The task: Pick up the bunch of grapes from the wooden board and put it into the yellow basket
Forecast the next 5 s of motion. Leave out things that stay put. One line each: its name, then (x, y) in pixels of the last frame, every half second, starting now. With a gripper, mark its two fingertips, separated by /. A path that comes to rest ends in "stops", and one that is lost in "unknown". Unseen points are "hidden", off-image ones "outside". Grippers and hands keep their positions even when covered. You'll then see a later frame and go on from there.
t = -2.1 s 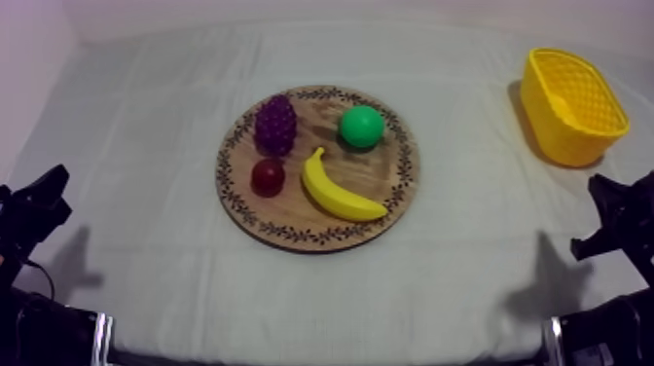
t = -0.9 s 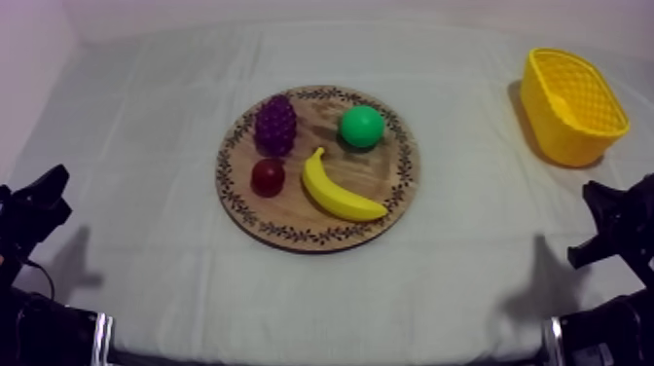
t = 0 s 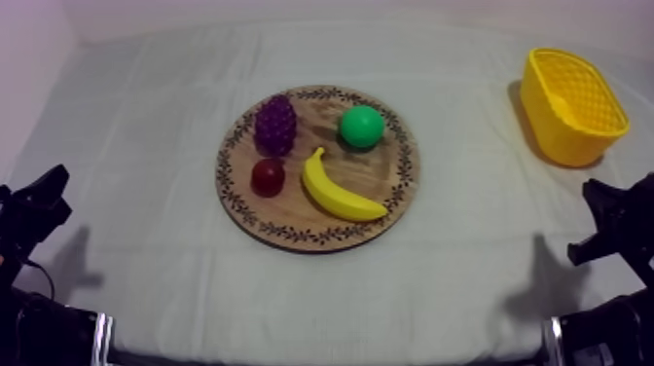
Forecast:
robot's right gripper: (593, 190)/(594, 190) (604, 166)/(605, 165) (615, 87)/(616, 87) outside outside outside (284, 6)/(284, 6) (268, 54)/(268, 54) (253, 70)/(268, 64) (237, 75)/(285, 56) (237, 101)/(302, 74)

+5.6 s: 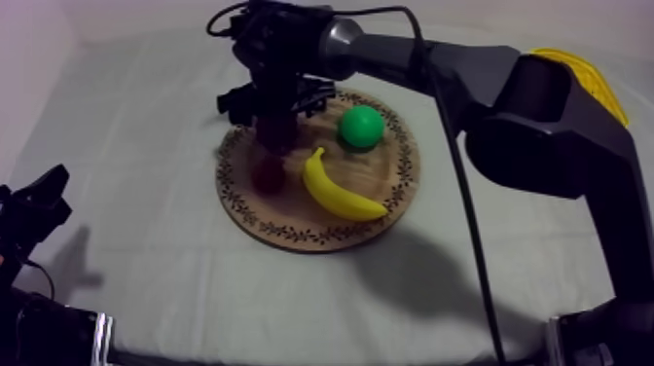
purple bunch of grapes: (276, 125) (289, 102) (303, 79) hidden hidden (609, 2) (598, 46) (585, 75) (572, 92) (559, 106) (565, 110)
robot's right gripper: (247, 129)/(304, 105) (254, 132)/(294, 117) (269, 99)/(311, 82) (353, 1)/outside outside outside (584, 42)/(619, 43) (567, 79)/(600, 78) (569, 69)/(606, 68) (572, 61)/(611, 58) (582, 45)/(622, 39)

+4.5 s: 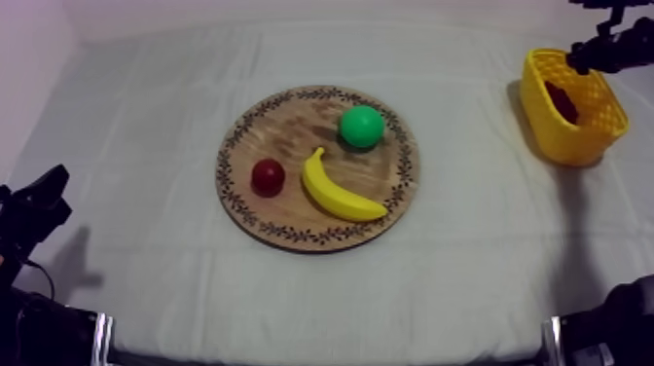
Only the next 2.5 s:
purple bunch of grapes: (559, 106) (565, 110) (570, 113) stops
robot's right gripper: (572, 61)/(611, 58) (582, 45)/(622, 39) (607, 70)/(646, 53) (631, 132)/outside (622, 165)/outside (621, 180)/(623, 179)

